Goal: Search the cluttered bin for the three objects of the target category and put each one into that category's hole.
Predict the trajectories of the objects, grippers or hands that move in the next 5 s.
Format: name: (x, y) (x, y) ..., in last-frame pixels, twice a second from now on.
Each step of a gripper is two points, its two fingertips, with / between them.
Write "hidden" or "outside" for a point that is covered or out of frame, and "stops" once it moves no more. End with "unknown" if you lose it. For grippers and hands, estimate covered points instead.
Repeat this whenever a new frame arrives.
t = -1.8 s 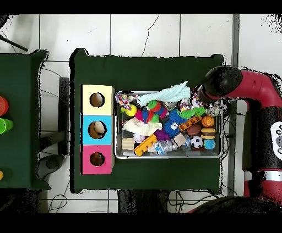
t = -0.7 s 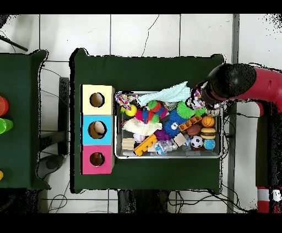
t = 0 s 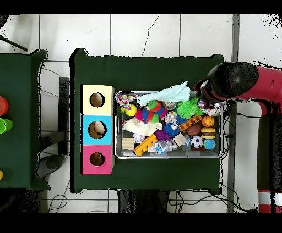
gripper: (206, 104)/(201, 96) (204, 104)/(198, 96) (189, 104)/(183, 96) (169, 100)/(164, 92) (161, 100)/(155, 93) (160, 106)/(155, 99) (158, 111)/(154, 104) (158, 106)/(154, 99) (158, 105)/(154, 98) (154, 105)/(149, 97) (150, 101)/(144, 93)

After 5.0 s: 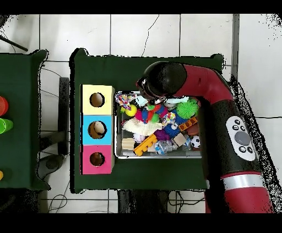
gripper: (150, 99)/(145, 91) (152, 95)/(147, 87) (154, 96)/(150, 88) (156, 96)/(152, 89) (155, 96)/(151, 88) (156, 96)/(153, 90) (155, 93)/(154, 91) stops

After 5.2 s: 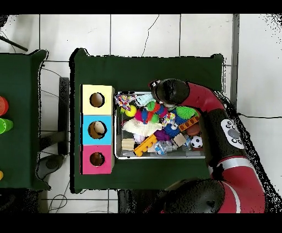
gripper: (155, 94)/(154, 91) (155, 94)/(154, 91) (154, 94)/(153, 92) (154, 94)/(153, 92) (154, 94)/(153, 92) (155, 96)/(153, 90) (152, 96)/(149, 88) (152, 97)/(148, 89) (153, 99)/(149, 90) (154, 102)/(151, 94) (152, 105)/(149, 97)

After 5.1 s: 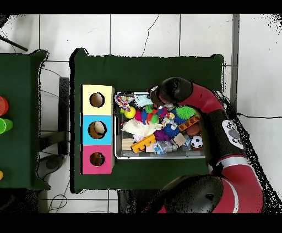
light blue cloth: (159, 99) (157, 99) (156, 99) (156, 99) (157, 99) (158, 99) (160, 98) (165, 100) (176, 107) (184, 110) (183, 116)
green and red plush toy: (153, 109) (153, 109) (154, 108) (154, 108) (156, 108) (160, 107) (164, 106) (171, 108) (185, 115) (193, 119) (194, 124)
gripper: (152, 106)/(149, 98) (152, 105)/(149, 98) (152, 99)/(152, 99) (152, 100)/(152, 100) (155, 102)/(155, 101) (160, 102)/(160, 101) (163, 98)/(163, 98) (170, 104)/(170, 103) (185, 110)/(185, 110) (194, 114)/(194, 114) (197, 118)/(197, 118)

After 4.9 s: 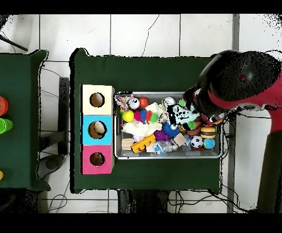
light blue cloth: (183, 115) (184, 119) (182, 120) (178, 119) (174, 119) (169, 120) (163, 121) (153, 119) (147, 120) (150, 122) (153, 122)
green and red plush toy: (194, 124) (195, 127) (194, 128) (189, 126) (185, 127) (180, 127) (174, 128) hidden hidden (163, 127) (164, 128)
gripper: (195, 116)/(194, 116) (199, 122)/(199, 122) (194, 122)/(194, 121) (190, 119)/(190, 119) (184, 120)/(184, 120) (180, 121)/(180, 121) (174, 122)/(174, 122) (166, 119)/(166, 119) (156, 117)/(156, 117) (159, 121)/(159, 121) (164, 122)/(164, 122)

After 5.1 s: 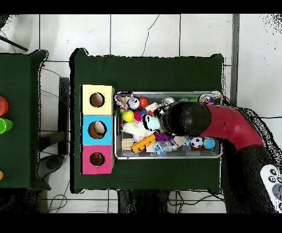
light blue cloth: (153, 122) (156, 124) (159, 124) (161, 121) (160, 119) (157, 118) (158, 118) (164, 116) (172, 114) stops
green and red plush toy: (164, 128) (167, 130) (170, 130) (171, 127) (170, 125) (167, 124) (168, 124) (174, 123) (181, 122) stops
gripper: (163, 122)/(163, 122) (166, 125)/(166, 124) (170, 124)/(170, 124) (171, 120)/(171, 120) (172, 119)/(171, 119) (166, 118)/(166, 118) (167, 118)/(167, 118) (175, 116)/(175, 116) (181, 115)/(181, 114) stops

